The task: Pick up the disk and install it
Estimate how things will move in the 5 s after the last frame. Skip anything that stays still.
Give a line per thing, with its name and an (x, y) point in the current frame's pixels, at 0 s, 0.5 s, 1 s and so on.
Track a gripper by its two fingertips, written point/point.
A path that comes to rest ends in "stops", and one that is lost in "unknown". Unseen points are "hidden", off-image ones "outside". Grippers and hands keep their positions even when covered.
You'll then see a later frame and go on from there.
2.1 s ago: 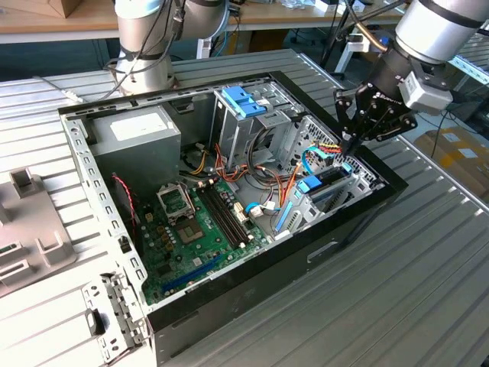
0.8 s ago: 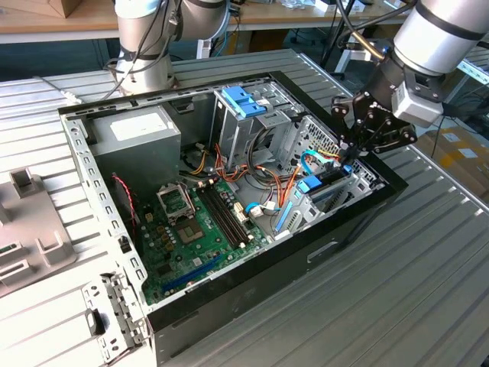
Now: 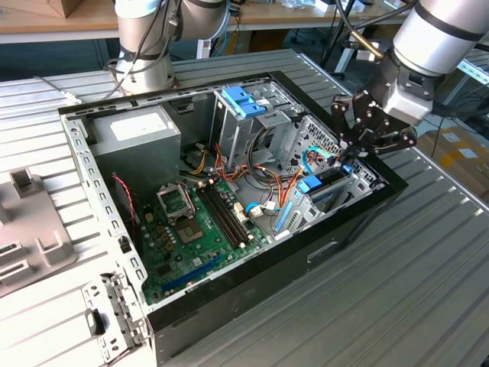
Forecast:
gripper: (345, 157)/(349, 159) (345, 157)/(349, 160) (345, 157)/(349, 160) (346, 158)/(350, 160) (343, 159)/(346, 162) (342, 160)/(345, 162) (342, 160)/(345, 163) (339, 161)/(343, 164) stops

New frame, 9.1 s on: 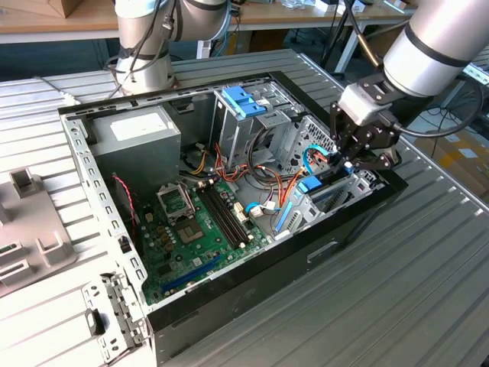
gripper: (336, 164)/(339, 167) (336, 165)/(339, 168) (335, 166)/(338, 169) (335, 166)/(338, 169) (333, 165)/(339, 171) (336, 161)/(341, 168) (336, 160)/(339, 163) (335, 163)/(336, 163) (335, 164)/(335, 165) (339, 159)/(339, 159) (345, 153)/(345, 154)

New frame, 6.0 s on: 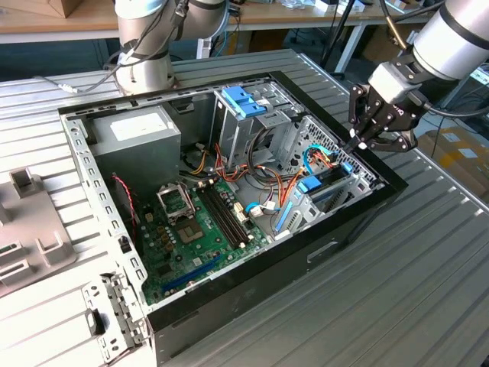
gripper: (353, 148)/(353, 149) (353, 148)/(353, 149) (353, 148)/(353, 149) (353, 148)/(353, 149) (347, 141)/(359, 156) (347, 137)/(359, 153) (338, 140)/(351, 156) (336, 144)/(348, 160) (336, 148)/(348, 165) stops

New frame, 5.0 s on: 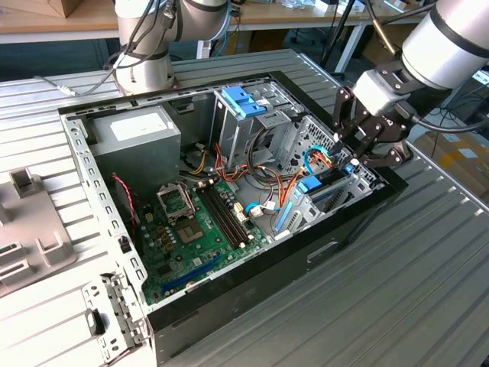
gripper: (335, 151)/(347, 166) (339, 157)/(342, 160) (338, 158)/(341, 161) (336, 162)/(338, 165) (334, 163)/(336, 166) (333, 164)/(335, 167) stops

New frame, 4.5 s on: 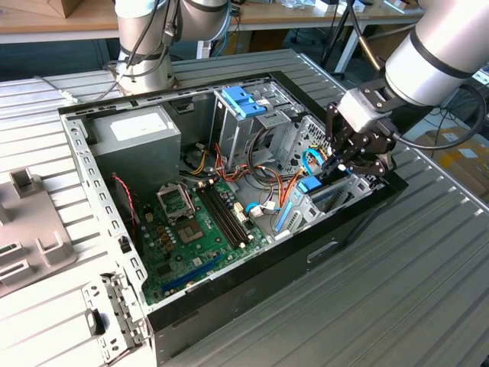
gripper: (330, 166)/(332, 169) (331, 166)/(333, 169) (331, 167)/(333, 170) (330, 166)/(333, 170) (330, 160)/(337, 170) (332, 162)/(334, 165) (334, 167)/(334, 167) (334, 170)/(334, 170) (336, 167)/(336, 168) (342, 162)/(342, 162) (348, 157)/(348, 158)

